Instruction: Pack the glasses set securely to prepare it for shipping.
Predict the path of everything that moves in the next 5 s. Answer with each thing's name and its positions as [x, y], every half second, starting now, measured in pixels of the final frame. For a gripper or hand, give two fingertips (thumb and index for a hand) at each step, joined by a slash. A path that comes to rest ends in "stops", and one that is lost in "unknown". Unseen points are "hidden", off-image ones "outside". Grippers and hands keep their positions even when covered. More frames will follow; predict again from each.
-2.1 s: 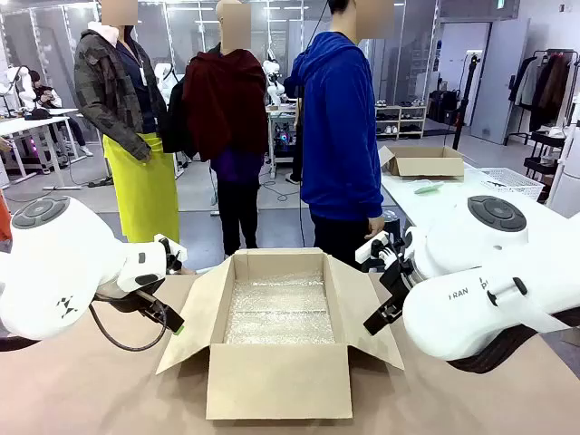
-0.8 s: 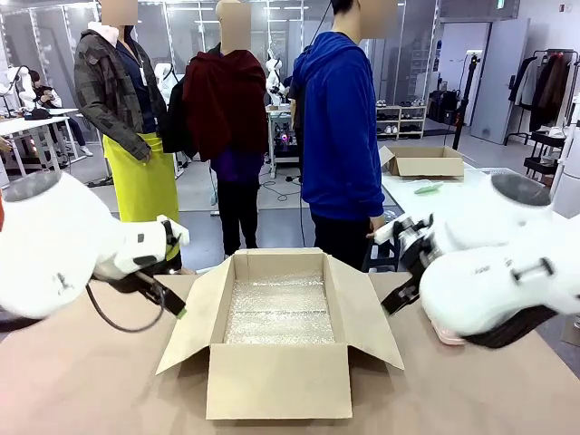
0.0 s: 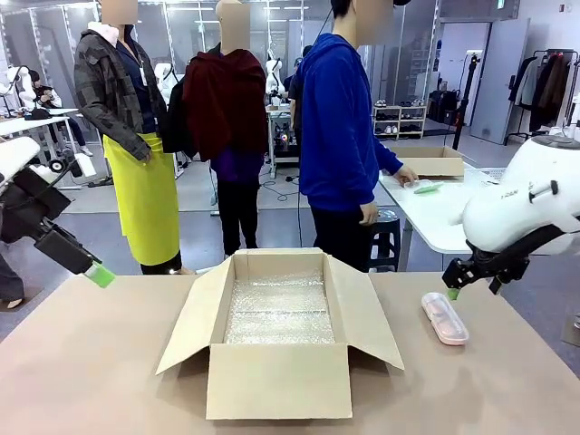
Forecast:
pink glasses case: [445, 318] [445, 318] [445, 318] [445, 318] [445, 318] [446, 317] [443, 294] [403, 278] [342, 275] [280, 273] [284, 290]
green glasses case: [424, 187] [417, 175] [412, 166] [407, 163] [405, 160] [405, 156] [411, 163] hidden hidden hidden hidden
hand on the left: [375, 218]/[362, 224] [453, 180]/[449, 190] outside outside [420, 148]/[426, 156] [419, 147]/[424, 156] [417, 154]/[422, 163] outside outside outside outside
hand on the right: [403, 185]/[415, 183] [406, 169]/[415, 169] outside outside outside outside outside outside outside outside outside
robot's right gripper: [492, 293]/[453, 297] [491, 292]/[453, 296] [475, 301]/[438, 303] [461, 320]/[425, 318] [455, 326]/[430, 325] [446, 324]/[439, 323] [454, 301]/[430, 303] [405, 252]/[392, 264] [306, 252]/[303, 267] [280, 272]/[277, 285] [284, 285]/[280, 302]

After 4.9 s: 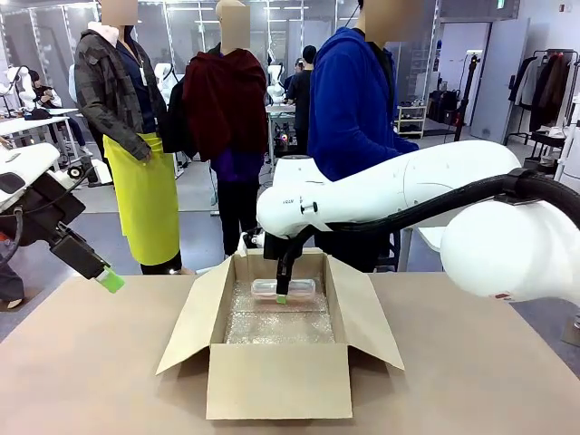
green glasses case: hidden hidden hidden hidden hidden [362, 194] [348, 202] [347, 205] stops
hand on the left: outside outside outside outside outside [354, 185]/[357, 205] [337, 200]/[338, 216] [335, 203]/[335, 219] [339, 202]/[338, 219] stops
hand on the right: outside outside outside outside outside outside [356, 193]/[353, 211] [359, 198]/[356, 214] [363, 204]/[360, 218] stops
robot's right gripper: [284, 284]/[280, 301] [282, 281]/[277, 300] [284, 282]/[280, 301] [284, 282]/[280, 301] [289, 265]/[284, 284] [350, 258]/[337, 275] [428, 262]/[409, 275] [442, 264]/[423, 279] stops

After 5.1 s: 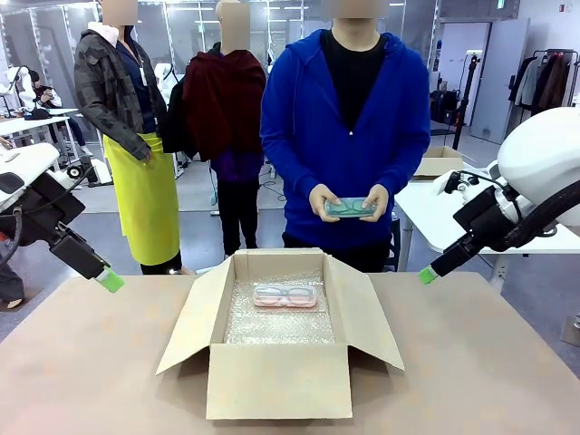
green glasses case: [350, 207] [354, 207] [356, 208] [353, 210] [353, 211] [353, 212] [352, 212] [352, 212] [352, 214] [358, 221] [375, 232]
hand on the left: [340, 202]/[339, 219] [344, 203]/[343, 220] [346, 205]/[345, 221] [343, 207]/[342, 223] [342, 209]/[341, 225] [343, 209]/[342, 225] [342, 210]/[341, 226] [342, 211]/[341, 226] [341, 213]/[340, 229] [326, 226]/[320, 239] [300, 243]/[289, 249]
hand on the right: [364, 205]/[361, 218] [369, 205]/[365, 218] [370, 206]/[366, 219] [367, 208]/[364, 221] [366, 210]/[364, 222] [367, 210]/[364, 223] [366, 210]/[363, 223] [365, 210]/[362, 223] [365, 210]/[363, 224] [371, 212]/[372, 228] [388, 218]/[393, 235]

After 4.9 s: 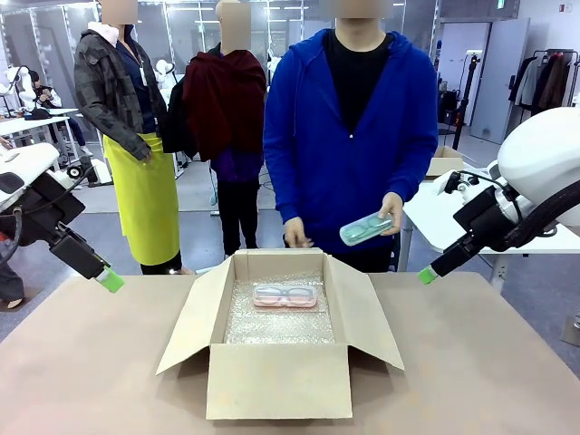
green glasses case: [366, 228] [410, 247] [431, 260] [453, 295] [450, 313] [450, 318] stops
clear bubble wrap sheet: [435, 203] [435, 203] [435, 203] [435, 203] [435, 203] [435, 203] [435, 203] [435, 203] [435, 203] [423, 212] [418, 197]
hand on the left: [305, 243]/[294, 249] [279, 245]/[270, 249] [285, 245]/[275, 248] [284, 243]/[275, 247] [273, 243]/[265, 249] [255, 249]/[242, 256] outside outside [304, 252]/[294, 258] [367, 232]/[359, 238] [418, 206]/[419, 215]
hand on the right: [381, 216]/[383, 233] [420, 227]/[431, 246] [434, 240]/[448, 252] [432, 274]/[462, 280] [424, 277]/[453, 279] [420, 238]/[438, 240] [380, 212]/[391, 213] [372, 197]/[381, 198] [394, 208]/[416, 207] [396, 199]/[409, 201] [396, 175]/[407, 175]
robot's right gripper: [442, 264]/[422, 279] [442, 264]/[422, 279] [442, 264]/[422, 279] [442, 264]/[422, 279] [442, 264]/[422, 279] [442, 263]/[423, 278] [467, 249]/[436, 252] [470, 256]/[434, 255] [464, 291]/[428, 289] [464, 310]/[428, 309] [465, 317]/[430, 316]

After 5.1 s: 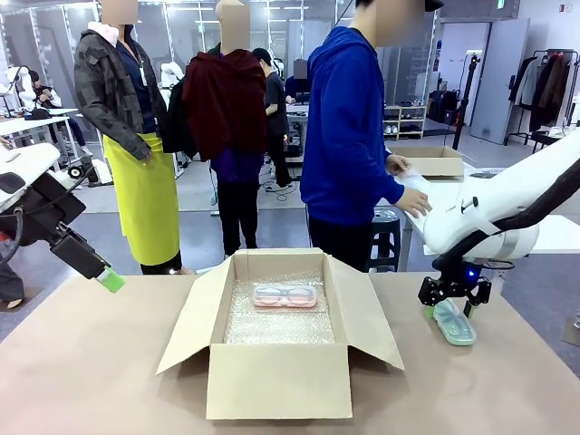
green glasses case: [450, 319] [451, 318] [448, 296] [413, 259] [341, 245] [294, 270] [285, 302] [286, 324] stops
clear bubble wrap sheet: [418, 193] [409, 183] [425, 192] [426, 193] [426, 193] [426, 193] hidden hidden hidden hidden hidden
hand on the left: [427, 200]/[430, 210] [428, 192]/[422, 203] [448, 197]/[444, 208] outside [452, 207]/[447, 216] [443, 210]/[438, 218] [445, 215]/[438, 222] [446, 217]/[440, 223] outside outside outside
hand on the right: [396, 170]/[407, 169] [400, 165]/[409, 166] [416, 171]/[427, 174] outside outside outside outside [387, 150]/[398, 146] outside outside outside
robot's right gripper: [465, 319]/[431, 318] [456, 323]/[439, 323] [460, 303]/[435, 302] [430, 254]/[413, 264] [340, 241]/[333, 259] [286, 268]/[280, 285] [283, 302]/[278, 318] [284, 318]/[278, 339] [284, 310]/[277, 334] stops

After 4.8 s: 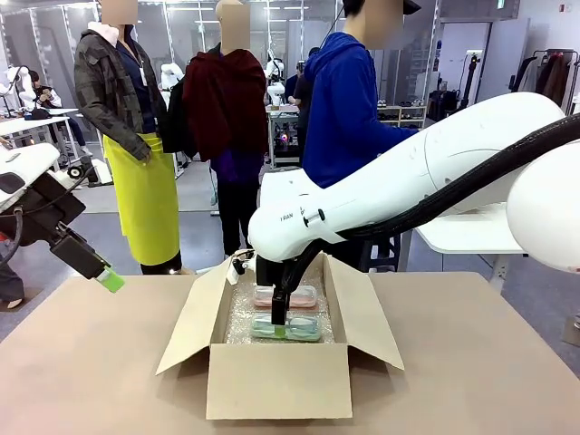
hand on the left: outside outside outside outside [438, 167]/[450, 164] outside outside outside outside outside [420, 188]/[415, 198]
robot's left gripper: [119, 288]/[107, 270] [119, 288]/[107, 270] [131, 282]/[116, 268] [151, 267]/[128, 269] [173, 275]/[152, 289] [175, 278]/[156, 290] [172, 281]/[154, 299] [178, 294]/[161, 315] [186, 306]/[169, 328] [190, 313]/[177, 335] [184, 307]/[177, 325]
robot's right gripper: [284, 311]/[278, 335] [284, 311]/[278, 335] [299, 259]/[287, 281] [374, 264]/[352, 281] [424, 270]/[399, 284] stops

